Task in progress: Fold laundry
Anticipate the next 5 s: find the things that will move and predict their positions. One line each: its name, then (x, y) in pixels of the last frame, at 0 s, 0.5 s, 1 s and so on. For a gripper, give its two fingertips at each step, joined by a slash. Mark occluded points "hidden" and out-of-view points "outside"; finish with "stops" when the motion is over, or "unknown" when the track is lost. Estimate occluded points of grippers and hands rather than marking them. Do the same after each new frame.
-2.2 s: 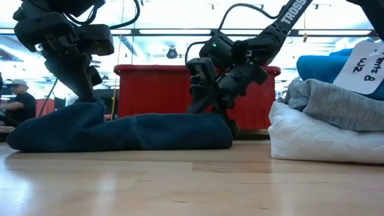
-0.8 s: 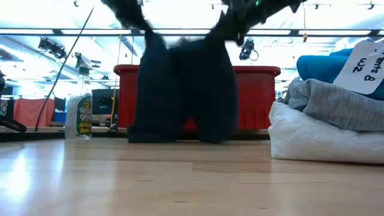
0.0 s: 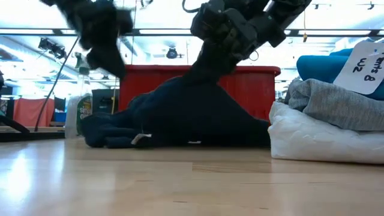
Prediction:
dark teal shorts: (179, 118) (168, 115) (158, 113) (115, 107) (88, 105) (98, 129) (116, 159) (124, 161) (129, 157) (134, 152) (147, 148)
robot's left gripper: (123, 83)/(124, 75) (162, 71)/(166, 57) (157, 81)/(158, 61) (108, 59)/(108, 58) outside outside outside outside (33, 111)/(44, 104) (32, 132)/(45, 131) outside/(9, 128)
robot's right gripper: (179, 74)/(179, 75) (170, 61)/(170, 61) (165, 62)/(165, 62) (169, 66)/(170, 69) (186, 83)/(189, 91) (158, 95)/(162, 103) (114, 123)/(120, 127) (167, 137)/(173, 139) (149, 91)/(153, 94) (155, 133)/(160, 135) (171, 110)/(175, 111)

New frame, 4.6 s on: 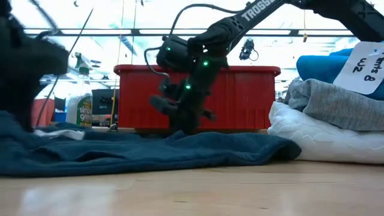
dark teal shorts: (135, 151) (150, 147) (150, 147) (145, 148) (140, 149) (137, 149) (127, 136) (102, 96) (69, 119) (60, 126) (62, 132)
robot's left gripper: (14, 141)/(28, 142) (24, 112)/(30, 111) (65, 99)/(23, 100) (65, 146)/(31, 161) (28, 160)/(25, 161) outside outside (17, 62)/(16, 62) (23, 84)/(24, 84) (12, 96)/(17, 96) outside/(1, 86)
robot's right gripper: (169, 138)/(174, 139) (166, 91)/(169, 92) (181, 55)/(182, 63) (231, 74)/(220, 83) (279, 100)/(247, 107) (287, 151)/(261, 149) (255, 145)/(253, 145) (188, 27)/(188, 27) (159, 99)/(159, 99) (146, 104)/(149, 107) (143, 107)/(146, 116)

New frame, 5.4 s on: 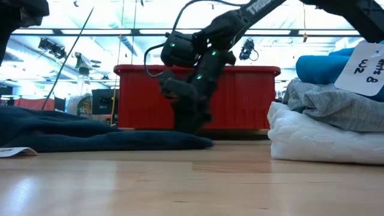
dark teal shorts: (72, 133) (77, 136) (81, 138) (95, 150) (111, 165) (111, 165) (109, 163) (108, 162) (108, 162) (109, 163) (122, 138)
robot's left gripper: outside outside/(12, 70) outside outside outside/(3, 108) (28, 159)/(65, 139) (67, 154)/(96, 142) (84, 132)/(110, 116) (106, 141)/(130, 129) (145, 147)/(157, 138) (159, 105)/(161, 101)
robot's right gripper: (174, 143)/(180, 145) (148, 101)/(155, 119) (121, 70)/(128, 82) (158, 137)/(162, 145) (134, 71)/(140, 85) (152, 94)/(165, 118) (148, 112)/(164, 132) (156, 122)/(174, 142) (158, 124)/(174, 142) (162, 129)/(172, 140) (169, 103)/(170, 105)

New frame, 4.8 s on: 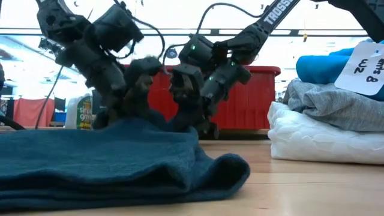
dark teal shorts: (111, 163) (137, 109) (163, 90) (146, 120) (144, 127) (146, 134) (146, 136) (154, 136) (194, 90) (260, 14) (340, 28)
robot's left gripper: (153, 135)/(156, 132) (169, 26)/(170, 22) (178, 36)/(179, 32) (151, 95)/(155, 93) (139, 115)/(149, 113) (136, 97)/(149, 93) (113, 118)/(130, 112) (126, 149)/(141, 135) (151, 120)/(151, 119) outside outside
robot's right gripper: (167, 128)/(168, 130) (176, 31)/(177, 32) (185, 38)/(186, 40) (175, 97)/(176, 99) (191, 125)/(207, 136) (182, 96)/(204, 115) (181, 112)/(208, 129) (176, 134)/(200, 147) (179, 121)/(181, 122) outside outside

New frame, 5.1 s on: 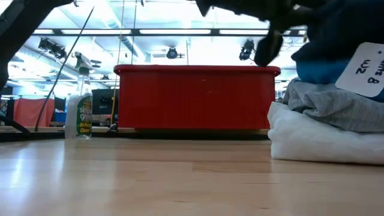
dark teal shorts: (351, 31) (353, 54) (348, 68) (311, 81) (254, 87) (237, 86) (234, 82) (231, 77) (229, 76) (228, 75) (228, 71)
bright blue folded pants: (347, 76) (346, 86) (343, 97) (310, 105) (252, 103) (235, 101) (233, 100) (230, 98) (229, 98) (229, 98) (224, 92)
gray folded garment: (341, 107) (341, 113) (339, 120) (308, 125) (255, 120) (240, 117) (237, 116) (235, 115) (235, 115) (235, 116) (226, 111)
white folded garment: (333, 139) (333, 141) (330, 143) (305, 143) (263, 138) (249, 136) (246, 136) (242, 135) (241, 135) (241, 135) (233, 133)
robot's left gripper: (349, 6)/(349, 5) (324, 55)/(330, 47) (313, 118)/(329, 106) (274, 136)/(287, 129) (204, 123)/(212, 122) (191, 92)/(197, 90) (189, 85)/(195, 82) (159, 77)/(165, 71) (156, 91)/(168, 65) (161, 124)/(179, 92) (191, 145)/(207, 119)
robot's right gripper: outside outside outside (359, 114)/(375, 126) (259, 111)/(271, 123) (236, 93)/(247, 108) (237, 74)/(247, 94) (241, 62)/(252, 84) (267, 60)/(279, 79) (307, 94)/(324, 111) (260, 112)/(279, 143)

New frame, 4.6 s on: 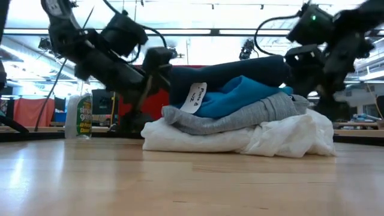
dark teal shorts: (228, 75) (227, 69) (227, 64) (227, 42) hidden hidden (196, 42) hidden hidden hidden hidden
bright blue folded pants: (229, 98) (222, 90) (214, 81) (216, 57) (219, 0) (202, 20) (188, 36) hidden hidden hidden hidden
gray folded garment: (235, 116) (223, 109) (212, 102) (212, 79) (204, 9) (194, 31) (186, 49) hidden hidden hidden hidden
white folded garment: (241, 135) (230, 133) (220, 130) (216, 112) (208, 49) (197, 57) (187, 63) hidden hidden hidden hidden
robot's left gripper: (168, 132)/(186, 100) (197, 144)/(210, 124) (206, 113)/(210, 106) (209, 94)/(213, 88) (215, 33)/(218, 26) (196, 21)/(198, 17) (186, 56)/(189, 53) (174, 93)/(182, 86) (164, 94)/(173, 91) (163, 81)/(172, 78) (173, 56)/(179, 49)
robot's right gripper: (293, 102)/(313, 126) (252, 115)/(267, 143) (241, 113)/(247, 125) (233, 86)/(237, 97) (225, 16)/(225, 28) (206, 14)/(208, 22) (199, 55)/(201, 60) (207, 81)/(218, 94) (217, 73)/(229, 83) (202, 54)/(209, 70) (206, 28)/(204, 44)

